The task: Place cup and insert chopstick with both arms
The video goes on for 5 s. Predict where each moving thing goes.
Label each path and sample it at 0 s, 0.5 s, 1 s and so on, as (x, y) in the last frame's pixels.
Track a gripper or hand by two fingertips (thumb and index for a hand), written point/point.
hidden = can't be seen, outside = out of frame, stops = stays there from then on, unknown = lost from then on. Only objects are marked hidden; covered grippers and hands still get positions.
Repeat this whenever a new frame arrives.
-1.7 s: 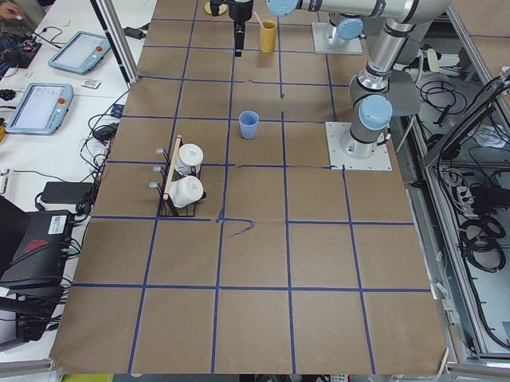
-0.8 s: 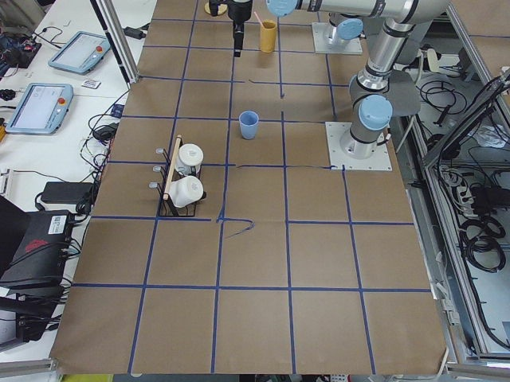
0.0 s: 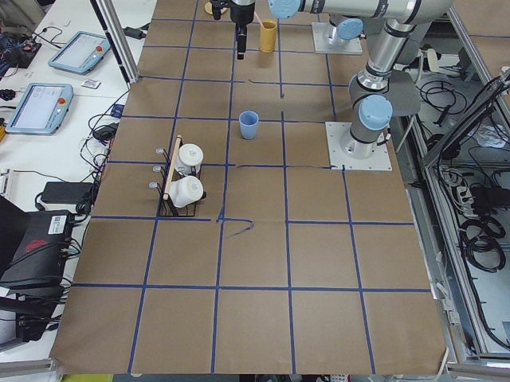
light blue cup: (249, 125) (249, 125) (249, 125) (249, 125) (247, 122) (239, 110) (229, 88) (220, 71) (217, 70) (214, 70) (213, 70)
robot's left gripper: (241, 61)/(240, 45) (247, 88)/(247, 72) (252, 116)/(251, 101) (250, 122)/(249, 109) (249, 118)/(249, 114) (239, 99)/(239, 98) (229, 73)/(229, 72) (219, 61)/(218, 61) (216, 62)/(215, 61) (211, 59)/(209, 47) (221, 53)/(222, 38)
robot's right gripper: outside outside outside outside (253, 9)/outside (260, 21)/(260, 10) (260, 24)/(260, 16) (258, 23)/(258, 18) (258, 22)/(257, 19) (256, 18)/(256, 16) (257, 16)/(256, 15)

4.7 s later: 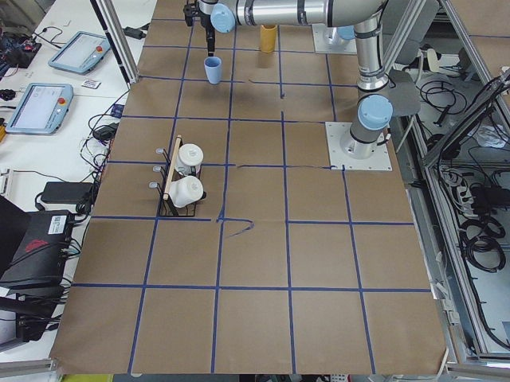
pink chopstick: hidden hidden hidden hidden hidden (224, 26) (217, 33) (211, 40) (208, 46) (206, 52) (204, 58)
human hand: outside outside outside outside outside (43, 16)/(50, 21) (33, 16)/(41, 19) (25, 16)/(33, 17) outside outside outside
robot's left gripper: (211, 57)/(210, 43) (230, 52)/(231, 37) (251, 60)/(254, 45) (249, 65)/(252, 50) stops
robot's right gripper: (256, 17)/(256, 16) (257, 15)/(257, 14) (255, 0)/outside outside outside (214, 4)/(214, 3) (205, 14)/(206, 13) (207, 24)/(208, 22) (208, 32)/(209, 31) (210, 37)/(210, 34) (208, 34)/(209, 24)

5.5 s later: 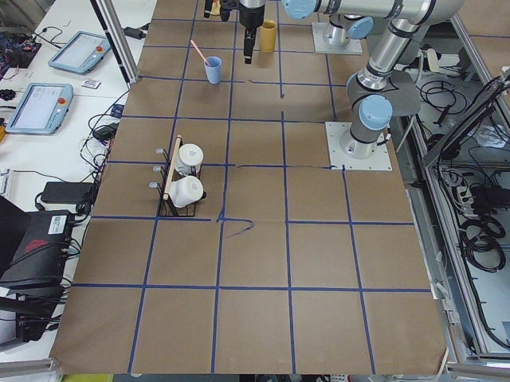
robot's right gripper: (207, 19)/(208, 8) (208, 20)/(208, 9) (209, 21)/(209, 11) (211, 24)/(211, 13) (216, 15)/(216, 4) outside outside stops

